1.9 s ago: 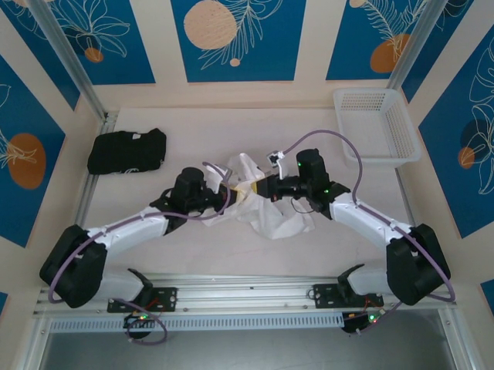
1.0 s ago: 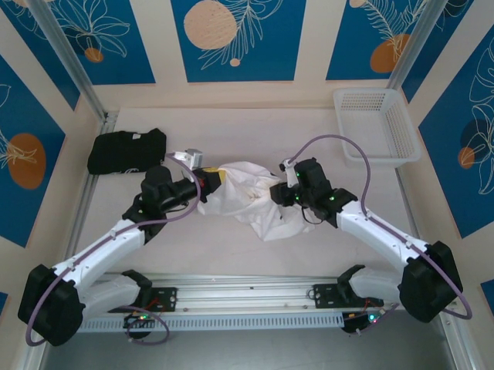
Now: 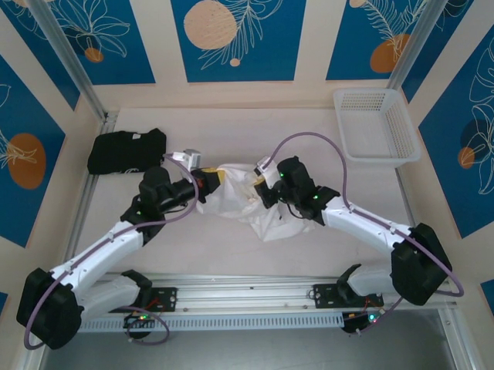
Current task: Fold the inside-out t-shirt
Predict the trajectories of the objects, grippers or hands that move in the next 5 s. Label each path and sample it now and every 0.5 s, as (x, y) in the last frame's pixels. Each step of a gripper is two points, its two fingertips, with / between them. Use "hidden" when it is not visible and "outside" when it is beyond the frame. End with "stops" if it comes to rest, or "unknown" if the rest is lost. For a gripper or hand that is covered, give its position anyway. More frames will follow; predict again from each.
white t-shirt: (253, 200) (252, 202) (255, 203) (255, 203) (255, 203) (255, 203) (255, 202) (254, 201) (260, 203) (264, 204) (264, 205)
robot's left gripper: (222, 171)/(222, 171) (201, 169)/(211, 169) (222, 187)/(235, 194) (241, 183)/(249, 188) (246, 180)/(246, 180) (239, 169)/(239, 169) (236, 166)/(236, 166) (234, 167)/(234, 167) (225, 170)/(225, 170) (233, 179)/(233, 179) (234, 179)/(234, 179)
robot's right gripper: (257, 184)/(257, 184) (253, 179)/(253, 179) (254, 177)/(254, 177) (257, 176)/(257, 176) (263, 177)/(263, 177) (266, 157)/(274, 154) (250, 194)/(259, 184) (241, 187)/(244, 184) (273, 178)/(273, 178) (266, 195)/(272, 190) (250, 197)/(261, 183)

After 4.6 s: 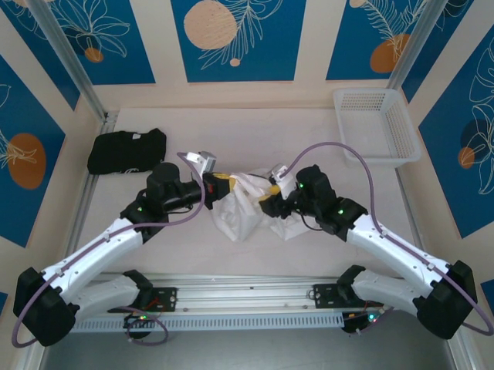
robot's left gripper: (234, 179)/(234, 179) (234, 179)/(234, 179) (219, 169)/(221, 170) (203, 172)/(218, 177) (234, 183)/(242, 191) (237, 189)/(237, 190) (236, 187)/(241, 193) (254, 185)/(258, 190) (253, 179)/(258, 184) (257, 180)/(257, 180) (246, 172)/(246, 172)
robot's right gripper: (260, 199)/(270, 190) (250, 191)/(255, 185) (257, 187)/(257, 187) (258, 179)/(258, 179) (261, 177)/(261, 177) (271, 170)/(271, 170) (266, 173)/(266, 173) (265, 174)/(265, 174) (265, 174)/(265, 174) (266, 174)/(266, 174) (268, 173)/(277, 169)

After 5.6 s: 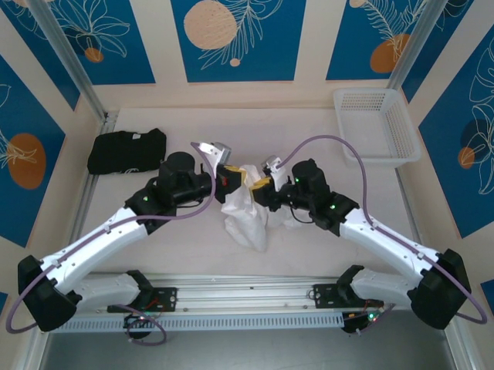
robot's left gripper: (244, 172)/(244, 172) (222, 163)/(222, 163) (213, 175)/(222, 180) (234, 184)/(242, 191) (245, 179)/(245, 179) (251, 178)/(251, 178) (249, 177)/(249, 177) (247, 174)/(247, 174) (231, 160)/(233, 161) (229, 172)/(239, 179) (250, 181)/(253, 183)
robot's right gripper: (251, 189)/(255, 185) (255, 189)/(255, 189) (251, 190)/(251, 190) (252, 189)/(252, 189) (258, 183)/(258, 183) (270, 185)/(280, 176) (241, 203)/(250, 191) (250, 180)/(250, 180) (259, 189)/(259, 189) stops

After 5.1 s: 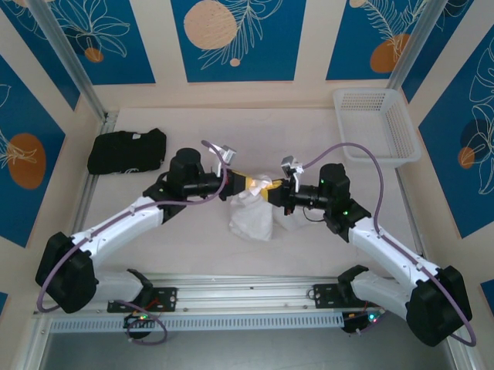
robot's left gripper: (251, 180)/(251, 180) (250, 170)/(250, 170) (256, 172)/(256, 172) (255, 171)/(256, 173) (229, 184)/(237, 192) (239, 190)/(245, 196) (238, 187)/(244, 193) (239, 186)/(244, 190) (240, 186)/(240, 186) (239, 189)/(240, 190) (239, 190)/(241, 192)
robot's right gripper: (261, 189)/(261, 189) (258, 197)/(261, 192) (264, 188)/(272, 175) (260, 179)/(260, 179) (270, 173)/(270, 173) (270, 173)/(270, 173) (271, 174)/(271, 174) (271, 174)/(271, 174) (275, 171)/(275, 171) (264, 172)/(264, 172) (264, 175)/(264, 175)

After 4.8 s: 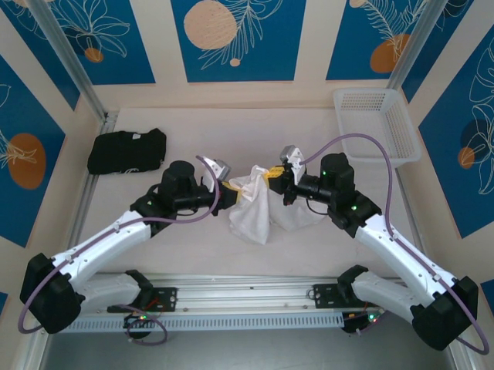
white t-shirt: (271, 206) (271, 207) (271, 207) (272, 205) (274, 204) (275, 204) (278, 210) (279, 214) (277, 210) (268, 182) (260, 195)
robot's left gripper: (239, 190)/(241, 192) (236, 189)/(238, 191) (232, 190)/(233, 190) (229, 191)/(229, 191) (224, 195)/(224, 195) (232, 204)/(233, 204) (274, 241)/(275, 243) (219, 187)/(233, 189) (240, 199)/(241, 199) (230, 143)/(230, 143) (244, 190)/(244, 190)
robot's right gripper: (264, 174)/(264, 174) (264, 176)/(264, 176) (264, 176)/(264, 176) (266, 175)/(266, 175) (271, 164)/(271, 164) (272, 165)/(272, 165) (305, 202)/(312, 202) (279, 182)/(295, 182) (267, 178)/(268, 178) (279, 123)/(279, 123) (291, 188)/(292, 188)

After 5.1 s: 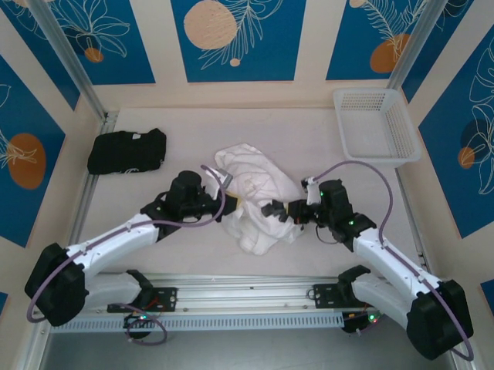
white t-shirt: (259, 198) (254, 202) (254, 202) (254, 201) (251, 191) (251, 193) (250, 199) (250, 204) (248, 206) (245, 205) (240, 204)
robot's left gripper: (239, 199)/(239, 199) (206, 207)/(215, 210) (214, 214)/(227, 217) (222, 216)/(222, 216) (209, 184)/(209, 184) (193, 174)/(193, 174) (222, 217)/(230, 223) (245, 201)/(254, 207) (248, 188)/(248, 188) (241, 180)/(241, 180) (225, 174)/(225, 174)
robot's right gripper: (288, 205)/(288, 205) (264, 224)/(272, 220) (247, 177)/(260, 172) (247, 171)/(248, 171) (256, 138)/(257, 138) (277, 156)/(278, 156) (277, 193)/(277, 193) (274, 194)/(274, 194) (275, 197)/(277, 196) (265, 199)/(275, 188) (256, 195)/(256, 195)

